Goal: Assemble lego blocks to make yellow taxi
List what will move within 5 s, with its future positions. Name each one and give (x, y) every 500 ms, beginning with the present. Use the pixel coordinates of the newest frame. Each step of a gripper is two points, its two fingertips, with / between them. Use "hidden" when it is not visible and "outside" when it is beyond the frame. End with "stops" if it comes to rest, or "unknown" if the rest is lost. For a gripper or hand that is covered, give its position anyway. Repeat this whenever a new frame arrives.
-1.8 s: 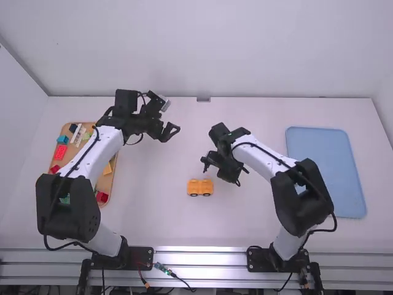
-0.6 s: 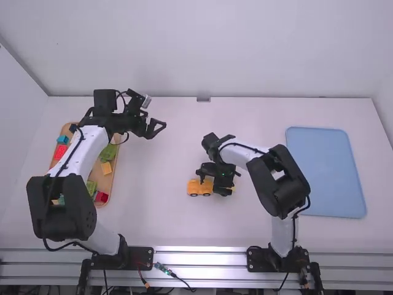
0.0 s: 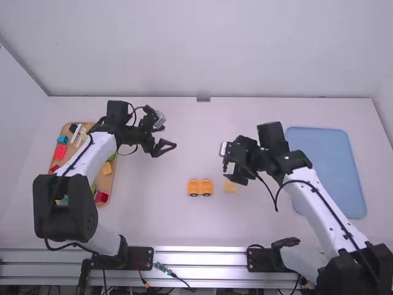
yellow lego brick: (230, 187) (230, 187) (230, 187) (230, 187) (230, 185) (227, 184) (219, 184) (212, 184) (208, 184) stops
robot's left gripper: (165, 128)/(175, 145) (182, 155)/(184, 179) (195, 167)/(196, 193) (195, 170)/(196, 193) (195, 170)/(197, 193) (198, 174)/(199, 198) (199, 175)/(200, 198) (203, 181)/(203, 195) stops
robot's right gripper: (225, 174)/(229, 147) (231, 185)/(239, 160) (228, 194)/(232, 172) (227, 193)/(230, 174) (227, 190)/(229, 179) (227, 188)/(228, 182) (220, 187)/(220, 181) (209, 188)/(209, 181) (205, 188)/(205, 182) (207, 189)/(207, 183) (204, 189)/(204, 182)

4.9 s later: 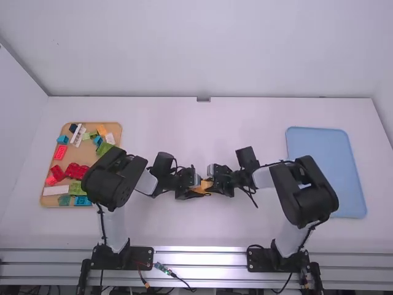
robot's right gripper: (205, 189)/(205, 183) (202, 189)/(202, 182) (204, 187)/(204, 180) (205, 188)/(205, 179) (208, 191)/(208, 178) (205, 180)/(205, 180) (205, 183)/(205, 183) (206, 184)/(206, 184) (205, 183)/(205, 183) (218, 180)/(225, 158) (227, 179)/(239, 159)

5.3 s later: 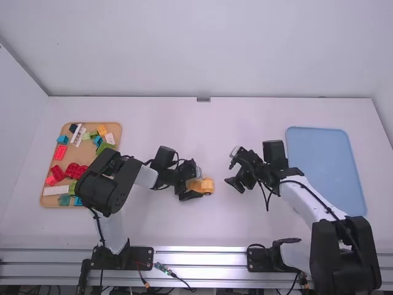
robot's left gripper: (200, 173)/(202, 195) (185, 158)/(192, 180) (113, 152)/(137, 151) (84, 168)/(107, 156) (93, 172)/(110, 163) (97, 174)/(110, 167) (99, 175)/(111, 169) (102, 174)/(110, 170) (102, 172)/(109, 169) (103, 164)/(109, 161) (156, 143)/(160, 145)
robot's right gripper: (226, 180)/(238, 160) (226, 177)/(238, 157) (225, 170)/(238, 150) (224, 165)/(239, 146) (224, 165)/(239, 146) (223, 164)/(239, 145) (223, 164)/(239, 145) (222, 164)/(237, 145) (222, 164)/(237, 145) (220, 159)/(236, 141) (211, 153)/(222, 131)

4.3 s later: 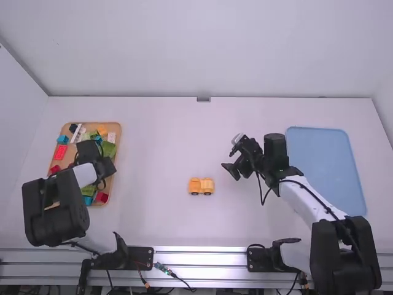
yellow sloped lego brick: hidden hidden hidden (198, 153) (203, 151) (208, 150) (209, 148) (212, 146) (211, 147) (206, 149) hidden
robot's left gripper: (103, 171)/(109, 168) (126, 143)/(132, 143) (182, 149)/(185, 154) (197, 154)/(199, 160) (202, 149)/(203, 155) (208, 152)/(208, 158) (207, 147)/(209, 166) (202, 149)/(210, 159) (180, 142)/(197, 151) (116, 133)/(140, 129) (92, 142)/(114, 129)
robot's right gripper: (222, 164)/(237, 145) (214, 153)/(229, 135) (209, 156)/(213, 133) (211, 158)/(210, 140) (208, 157)/(207, 143) (207, 153)/(207, 146) (207, 150)/(207, 146) (212, 144)/(213, 140) (211, 145)/(214, 143) (195, 153)/(199, 148) (177, 174)/(178, 168)

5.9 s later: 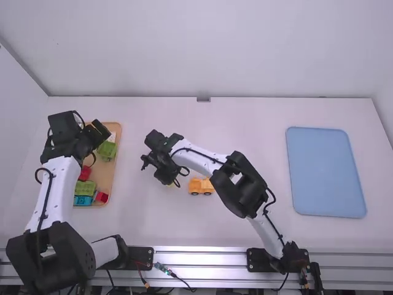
robot's left gripper: (85, 146)/(105, 129) (88, 150)/(106, 132) (88, 150)/(106, 131) (88, 150)/(106, 132) (89, 150)/(107, 132) (90, 149)/(108, 131) (93, 148)/(110, 130) stops
robot's right gripper: (165, 182)/(168, 177) (169, 174)/(175, 175) (172, 175)/(175, 179) (166, 176)/(168, 181) (174, 177)/(176, 182) (174, 181)/(176, 188) (173, 179)/(176, 190) (170, 172)/(180, 191) (168, 172)/(178, 186) (174, 172)/(185, 184) (176, 179)/(180, 183)

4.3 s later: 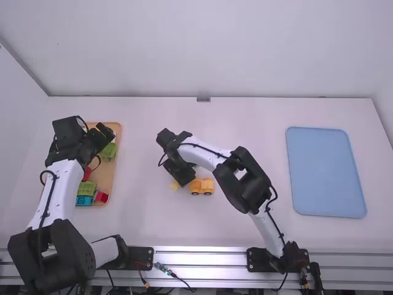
robot's left gripper: (93, 149)/(110, 131) (95, 148)/(112, 130) (95, 148)/(113, 130) (96, 148)/(112, 130) (98, 150)/(111, 129) (98, 150)/(111, 129) (98, 150)/(111, 129) (98, 150)/(111, 129) (98, 150)/(111, 129) (115, 136)/(133, 129) (146, 140)/(161, 151)
robot's right gripper: (173, 173)/(184, 185) (174, 178)/(181, 185) (177, 182)/(181, 186) (173, 181)/(175, 187) (175, 177)/(177, 183) (172, 170)/(179, 191) (172, 174)/(180, 194) (172, 162)/(185, 181) (188, 136)/(212, 143) (210, 134)/(234, 130) (191, 133)/(209, 118)

